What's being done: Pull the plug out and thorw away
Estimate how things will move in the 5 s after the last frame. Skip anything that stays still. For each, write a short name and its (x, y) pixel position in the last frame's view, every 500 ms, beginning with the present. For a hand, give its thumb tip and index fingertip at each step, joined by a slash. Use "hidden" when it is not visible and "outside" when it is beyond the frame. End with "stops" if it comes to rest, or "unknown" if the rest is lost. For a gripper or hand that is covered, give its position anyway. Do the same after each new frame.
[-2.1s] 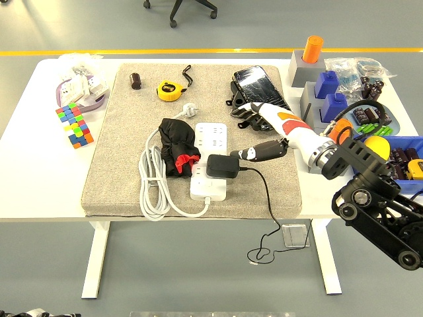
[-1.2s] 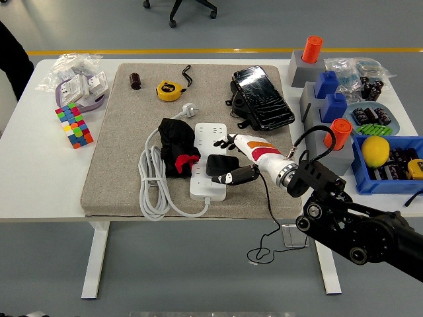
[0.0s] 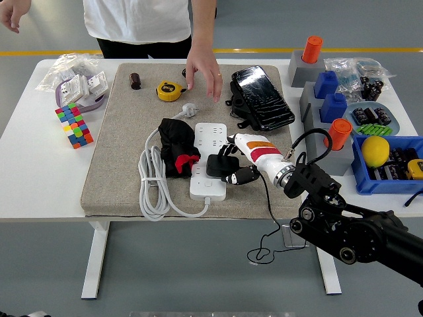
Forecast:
right robot hand: (222, 179)/(219, 156) (221, 179)/(216, 156) (221, 179)/(216, 155) (223, 176)/(218, 153) (224, 172)/(220, 150) (223, 169)/(221, 147) (216, 174)/(212, 142) (208, 181)/(204, 137) (215, 180)/(210, 144) (221, 182)/(215, 156) (226, 180)/(216, 155)
human hand on the right: (190, 88)/(210, 95) (193, 127)/(221, 137) stops
human hand on the left: (15, 26)/(18, 32) outside (58, 6)/(59, 11) (55, 9)/(57, 13) (54, 10)/(57, 14) (57, 9)/(60, 13) (60, 9)/(63, 14) (62, 8)/(65, 14) (60, 6)/(62, 11) (56, 1)/(56, 7) (55, 1)/(56, 7)

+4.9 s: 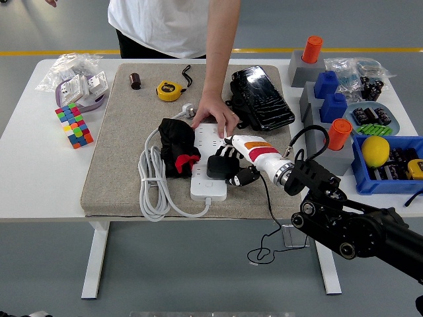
black power adapter plug: (223, 167) (217, 163) (219, 151) (249, 149) (256, 156) (260, 162) (262, 167) stops
right robot hand: (226, 182)/(216, 155) (223, 175)/(215, 153) (225, 164)/(218, 140) (252, 161)/(248, 138) (259, 168)/(254, 145) (250, 167)/(248, 134) (241, 155)/(237, 118) (232, 175)/(224, 153) (223, 198)/(211, 183) (227, 204)/(210, 181) (228, 200)/(211, 176)
human hand on the right: (193, 127)/(221, 137) (194, 127)/(221, 135) (194, 127)/(221, 135) (193, 126)/(221, 137) (196, 127)/(225, 134) (199, 121)/(217, 129) (201, 120)/(213, 129) stops
human hand on the left: (55, 1)/(56, 7) (56, 1)/(56, 7) (57, 2)/(57, 8) (59, 3)/(59, 9) (57, 24)/(61, 30) (122, 93)/(117, 104) (135, 107)/(129, 118) stops

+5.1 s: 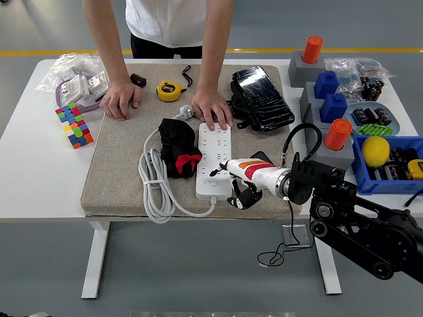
right robot hand: (228, 199)/(211, 175) (230, 203)/(213, 180) (231, 203)/(214, 180) (231, 204)/(213, 182) (226, 191)/(210, 168) (225, 172)/(208, 144) (234, 162)/(224, 125) (250, 154)/(252, 111) (267, 137)/(277, 94) (290, 129)/(301, 89) (298, 126)/(309, 93)
human hand on the right: (202, 120)/(212, 130) (202, 120)/(212, 130) (202, 120)/(212, 130) (202, 121)/(211, 130) (202, 121)/(212, 130) (202, 119)/(213, 129) (192, 86)/(202, 93) (178, 39)/(184, 42) outside outside outside

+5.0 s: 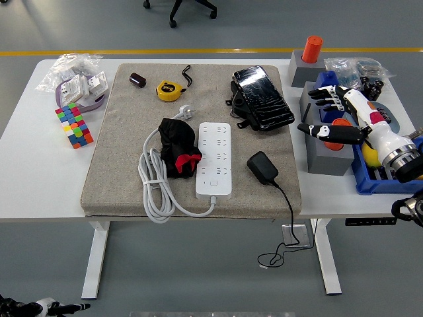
right robot hand: (298, 126)/(309, 93) (293, 127)/(303, 97) (291, 129)/(298, 101) (293, 127)/(301, 100) (297, 124)/(305, 98) (301, 119)/(310, 94) (307, 116)/(316, 91) (313, 121)/(322, 97) (319, 128)/(329, 104) (321, 126)/(331, 102) (332, 123)/(344, 100)

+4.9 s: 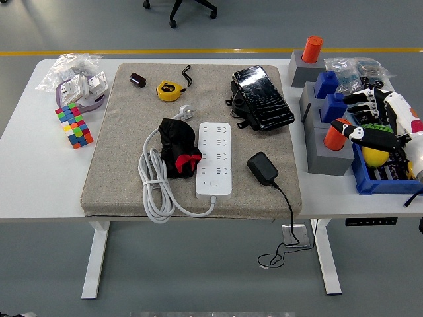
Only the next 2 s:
right robot hand: (331, 123)/(343, 100) (336, 122)/(348, 100) (336, 122)/(347, 98) (338, 122)/(350, 100) (340, 122)/(352, 99)

